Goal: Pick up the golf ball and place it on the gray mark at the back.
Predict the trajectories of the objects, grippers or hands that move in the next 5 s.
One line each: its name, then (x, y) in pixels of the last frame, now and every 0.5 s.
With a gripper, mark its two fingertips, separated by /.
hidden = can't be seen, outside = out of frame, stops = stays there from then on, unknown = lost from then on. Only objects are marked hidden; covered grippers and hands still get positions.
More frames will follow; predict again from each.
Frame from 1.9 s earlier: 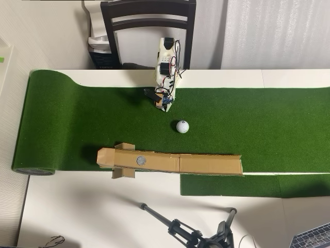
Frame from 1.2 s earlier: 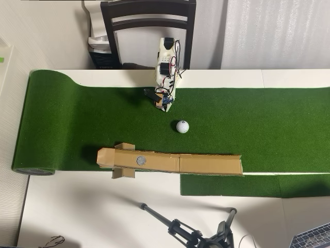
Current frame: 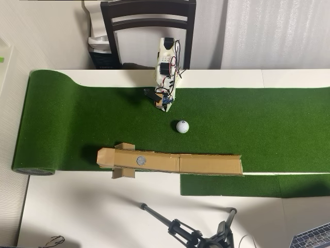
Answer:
gripper: (164, 114)/(164, 114) (164, 114)/(164, 114) (164, 114)/(164, 114) (164, 114)/(164, 114) (164, 114)/(164, 114) (164, 115)/(165, 111) (164, 112)/(165, 107) (170, 116)/(171, 106) (183, 120)/(183, 109) (189, 126)/(190, 114) (189, 132)/(190, 119)

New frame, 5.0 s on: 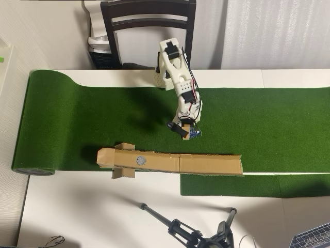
white golf ball: (183, 127) (183, 127) (183, 127) (183, 127) (183, 127) (183, 127) (183, 127) (183, 127) (183, 127) (177, 131) (168, 138)
gripper: (189, 132)/(190, 119) (189, 134)/(191, 120) (190, 135)/(191, 120) (192, 134)/(193, 119) (192, 134)/(192, 119) (189, 133)/(191, 118) (188, 133)/(190, 118) (188, 133)/(190, 120) (188, 133)/(190, 122) (188, 138)/(190, 127) (185, 142)/(188, 131)

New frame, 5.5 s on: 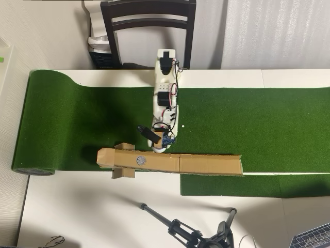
white golf ball: (159, 145) (153, 153) (148, 159) (148, 160) (148, 160) (145, 159) (144, 159) (165, 160) (225, 166) (292, 169) (329, 166)
gripper: (163, 153)/(166, 143) (153, 164)/(155, 155) (154, 167)/(155, 157) (154, 167)/(155, 157) (153, 167)/(154, 157) (149, 165)/(150, 155) (148, 165)/(149, 155) (148, 165)/(149, 152) (148, 165)/(149, 152) (156, 160)/(156, 146) (156, 146)/(157, 133)

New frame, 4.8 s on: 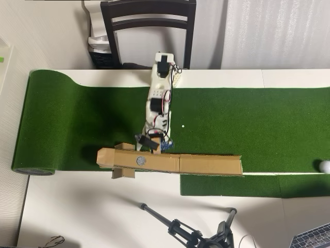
gripper: (156, 155)/(156, 142) (156, 133)/(157, 123) (153, 110)/(155, 104) (158, 113)/(159, 109) (169, 119)/(169, 112) (171, 114)/(173, 105) (171, 114)/(171, 114) stops

